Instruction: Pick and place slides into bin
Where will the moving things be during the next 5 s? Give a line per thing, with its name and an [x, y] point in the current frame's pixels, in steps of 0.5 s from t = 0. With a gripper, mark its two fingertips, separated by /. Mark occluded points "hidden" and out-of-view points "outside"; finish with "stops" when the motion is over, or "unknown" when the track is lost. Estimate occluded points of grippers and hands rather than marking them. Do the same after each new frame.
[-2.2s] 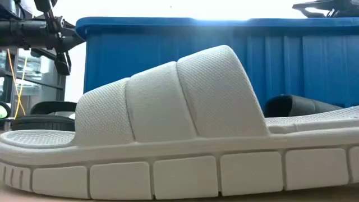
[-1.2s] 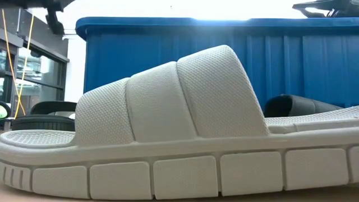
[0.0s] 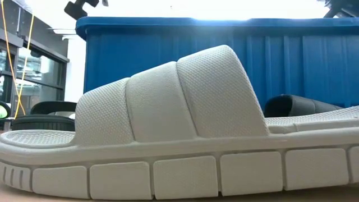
left gripper: [107, 6]/[126, 0] [98, 46]/[111, 38] [90, 73]/[101, 75] [86, 77]/[96, 90] [86, 80]/[90, 96] [85, 90]/[78, 102] [78, 95]/[68, 107] [81, 101]/[72, 111] [84, 105]/[77, 114] [86, 108]/[80, 116] [89, 106]/[86, 109]

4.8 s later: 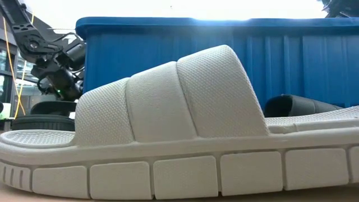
light grey slide: [87, 118] hidden [94, 81] [111, 47] [135, 14] [167, 13] [180, 7] [177, 4] [187, 3] [198, 4] [199, 3]
left gripper: [85, 111]/[82, 114] [95, 98]/[93, 102] [102, 70]/[101, 74] [116, 34]/[116, 37] [135, 5]/[135, 7] [162, 6]/[162, 8] [176, 0]/[176, 0] [176, 0]/[176, 0] [182, 0]/[182, 0] [190, 0]/[190, 0] [192, 0]/[192, 0]
right gripper: [315, 0]/[316, 0] [315, 0]/[316, 0] [315, 0]/[316, 0] [314, 0]/[316, 0] [312, 0]/[315, 0] [308, 0]/[312, 0] [304, 0]/[308, 0] [289, 0]/[293, 0] [271, 0]/[274, 0] [256, 0]/[258, 0] [242, 0]/[245, 0]

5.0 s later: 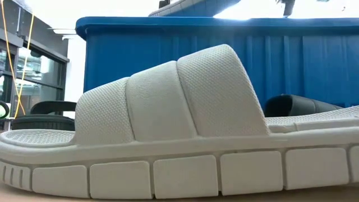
light grey slide: [199, 3] [200, 3] [198, 3] [202, 2] [219, 1] [227, 0] [221, 0] hidden hidden hidden hidden
left gripper: [192, 0]/[192, 0] [192, 0]/[192, 0] [191, 0]/[191, 0] [189, 0]/[190, 0] [188, 0]/[190, 0] [192, 0]/[195, 0] [202, 0]/[203, 0] [203, 0]/[204, 0] [200, 0]/[202, 0] [197, 0]/[201, 0] [193, 0]/[197, 0]
right gripper: [241, 0]/[244, 0] [233, 0]/[235, 0] [235, 0]/[235, 0] [242, 0]/[242, 0] [254, 0]/[254, 0] [253, 0]/[253, 0] [242, 0]/[243, 0] [227, 0]/[230, 0] [210, 0]/[215, 0] [211, 0]/[216, 0] [213, 0]/[219, 0]

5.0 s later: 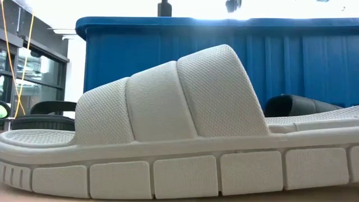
blue plastic bin: [234, 79] [234, 79] [234, 79] [234, 79] [234, 79] [232, 79] [229, 78] [227, 78] [217, 77] [200, 77] [197, 76]
black slide: [49, 118] [49, 118] [49, 118] [49, 118] [49, 118] [49, 118] [48, 118] [46, 118] [35, 118] [21, 119] [18, 119]
left gripper: [194, 0]/[197, 0] [179, 0]/[188, 0] [164, 21]/[174, 19] [154, 34]/[165, 31] outside outside outside outside outside outside outside

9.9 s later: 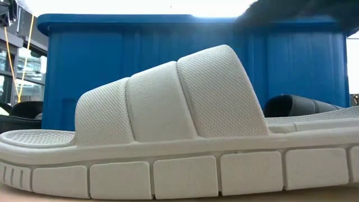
light grey slide: [192, 130] [192, 131] [192, 131] [192, 132] [191, 131] [188, 91] [184, 52] [159, 17] [123, 0] hidden hidden
right gripper: [234, 11]/[233, 27] [206, 20]/[224, 45] [178, 28]/[216, 63] [218, 30]/[256, 78] [173, 62]/[216, 81] outside outside outside outside outside outside

